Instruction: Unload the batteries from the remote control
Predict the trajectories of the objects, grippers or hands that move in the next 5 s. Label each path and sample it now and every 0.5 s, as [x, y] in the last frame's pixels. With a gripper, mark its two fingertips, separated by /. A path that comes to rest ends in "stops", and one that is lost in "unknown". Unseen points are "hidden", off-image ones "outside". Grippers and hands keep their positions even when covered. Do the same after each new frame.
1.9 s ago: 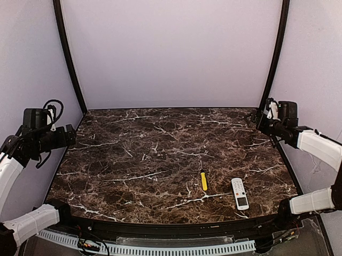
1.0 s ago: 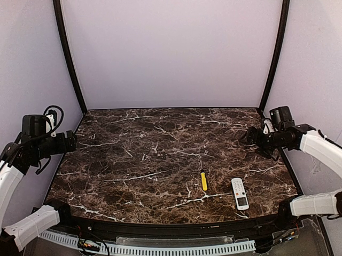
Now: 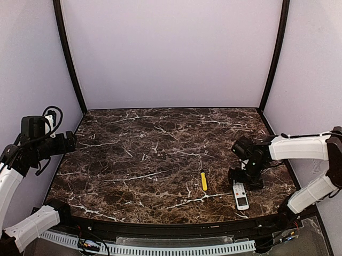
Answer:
white remote control: [240, 194] [240, 194] [238, 194] [235, 187] [227, 171] [216, 149] [202, 136] [192, 130] [186, 131] [185, 130] [182, 133]
robot's left gripper: [56, 142]/[76, 138] [56, 142]/[76, 138] [56, 141]/[76, 137] [57, 141]/[77, 138] [60, 142]/[79, 139] [83, 137]/[96, 133] [123, 141]/[127, 142] [167, 142]/[172, 145] [183, 140]/[186, 144] [186, 140]/[187, 142] [181, 142]/[184, 146]
robot's right gripper: [229, 186]/[250, 189] [230, 188]/[246, 188] [228, 187]/[240, 186] [229, 183]/[239, 182] [221, 157]/[231, 158] [212, 130]/[219, 133] [202, 121]/[206, 125] [193, 113]/[195, 117] [187, 115]/[189, 117] [186, 114]/[188, 116] [186, 118]/[195, 121]

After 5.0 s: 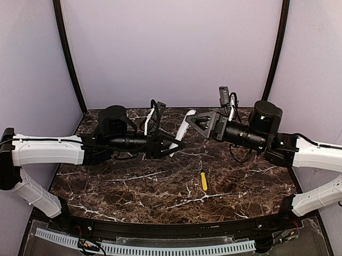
white remote control: [182, 133] [176, 128] [165, 123] [163, 141] [164, 141] [166, 145] [168, 148] [170, 153] [182, 155] [199, 144] [205, 141]
white battery cover: hidden [186, 116] [176, 114] [175, 135] [176, 135] [178, 139] [180, 144] [183, 150] [194, 153] [212, 145] [218, 143]
robot's left gripper: [181, 142]/[184, 146] [172, 135]/[177, 142] [157, 124]/[162, 137] [157, 139]/[160, 152] [158, 139]/[161, 152] [160, 142]/[163, 155] [162, 146]/[164, 159] [162, 149]/[164, 162] [161, 140]/[167, 167] [157, 130]/[168, 154] [139, 121]/[154, 127]
robot's right gripper: [187, 118]/[195, 121] [204, 119]/[217, 123] [199, 116]/[212, 123] [184, 123]/[197, 134] [176, 134]/[189, 145] [175, 137]/[184, 145] [175, 142]/[181, 147] [176, 147]/[179, 150] [191, 155]/[194, 156] [207, 142]/[210, 143] [211, 141]/[214, 142]

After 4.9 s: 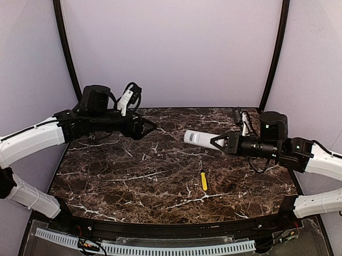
white remote control: [206, 140] [199, 142] [179, 151] [173, 152] [169, 157] [168, 160] [168, 161] [169, 160] [170, 158] [172, 152] [168, 138]
white battery cover: [219, 143] [213, 144] [194, 152] [188, 153] [184, 157] [183, 160] [183, 161] [183, 160] [184, 159] [185, 153] [181, 139]
robot's left gripper: [142, 118]/[157, 127] [135, 149]/[148, 150] [146, 155]/[148, 155] [154, 156]/[152, 155] [159, 159]/[159, 158] [160, 159]/[160, 158] [162, 162]/[162, 160] [163, 162]/[163, 161] [164, 160]/[164, 160] [166, 152]/[167, 153] [158, 134]/[161, 136]
robot's right gripper: [212, 140]/[215, 141] [206, 142]/[209, 143] [192, 152]/[193, 152] [186, 153]/[186, 154] [181, 158]/[181, 159] [180, 161]/[180, 161] [180, 161]/[180, 161] [180, 159]/[180, 160] [181, 159]/[182, 159] [188, 150]/[195, 150] [196, 143]/[206, 142]

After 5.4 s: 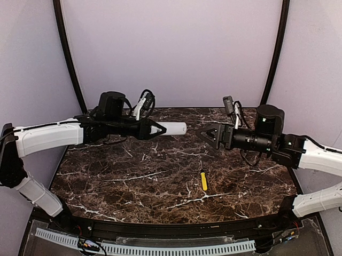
white remote control: [166, 129] [165, 125] [162, 125] [162, 124] [162, 124] [162, 125] [161, 125] [160, 126] [159, 128] [158, 130] [156, 131]
white battery cover: [178, 129] [178, 124] [176, 123] [176, 123] [176, 123] [175, 124] [174, 124] [173, 125] [173, 127] [171, 129] [170, 131]
robot's left gripper: [163, 130]/[165, 131] [161, 126]/[163, 126] [159, 125]/[161, 124] [159, 126]/[161, 125] [160, 127]/[161, 126] [159, 128]/[161, 127] [159, 128]/[160, 127] [157, 128]/[159, 127] [157, 131]/[159, 130] [156, 132]/[158, 132] [154, 133]/[156, 133]
robot's right gripper: [197, 131]/[207, 131] [180, 119]/[190, 120] [172, 115]/[183, 118] [171, 116]/[183, 119] [172, 117]/[184, 120] [170, 119]/[183, 121] [168, 119]/[181, 122] [168, 119]/[179, 122] [171, 123]/[180, 126] [171, 127]/[179, 129] [169, 130]/[176, 132]

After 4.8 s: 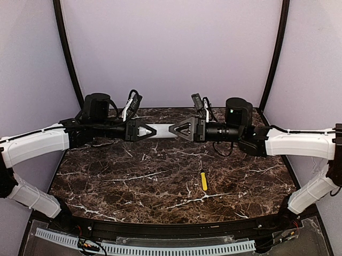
white remote control: [157, 131] [156, 131] [156, 133] [154, 130] [151, 125] stops
white battery cover: [170, 131] [169, 131] [169, 133] [167, 130] [164, 125] stops
robot's left gripper: [154, 133]/[156, 133] [154, 133]/[156, 134] [153, 134]/[155, 135] [152, 133]/[154, 134] [148, 127]/[150, 129] stops
robot's right gripper: [169, 129]/[176, 131] [169, 131]/[175, 132] [169, 133]/[175, 134] [169, 133]/[173, 133] [165, 128]/[169, 127] [163, 128]/[167, 126] [163, 128]/[167, 126] [156, 140]/[156, 135] [166, 128]/[170, 122] [166, 126]/[176, 122] [163, 130]/[174, 126]

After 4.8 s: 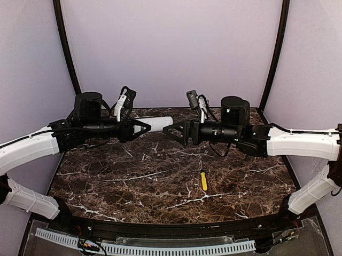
white remote control: [151, 124] [151, 124] [151, 124] [151, 124] [150, 124] [150, 124] [149, 124] [149, 124] [150, 125] [163, 143] [163, 160]
white battery cover: [164, 123] [164, 123] [164, 123] [164, 123] [163, 124] [164, 155] [166, 190] [169, 196] stops
robot's left gripper: [148, 126]/[150, 128] [148, 126]/[150, 128] [148, 126]/[150, 128] [148, 126]/[150, 128] [147, 126]/[150, 128] [146, 126]/[149, 127] [146, 126]/[149, 127] [146, 126]/[149, 127] [146, 126]/[149, 128] [161, 143]/[164, 145] [162, 162]/[165, 163]
robot's right gripper: [164, 130]/[174, 126] [161, 130]/[172, 126] [160, 130]/[171, 126] [160, 131]/[170, 126] [160, 132]/[169, 127] [160, 132]/[168, 126] [155, 137]/[160, 129] [155, 138]/[161, 129] [168, 137]/[178, 130] [196, 140]/[211, 136] [202, 151]/[219, 150]

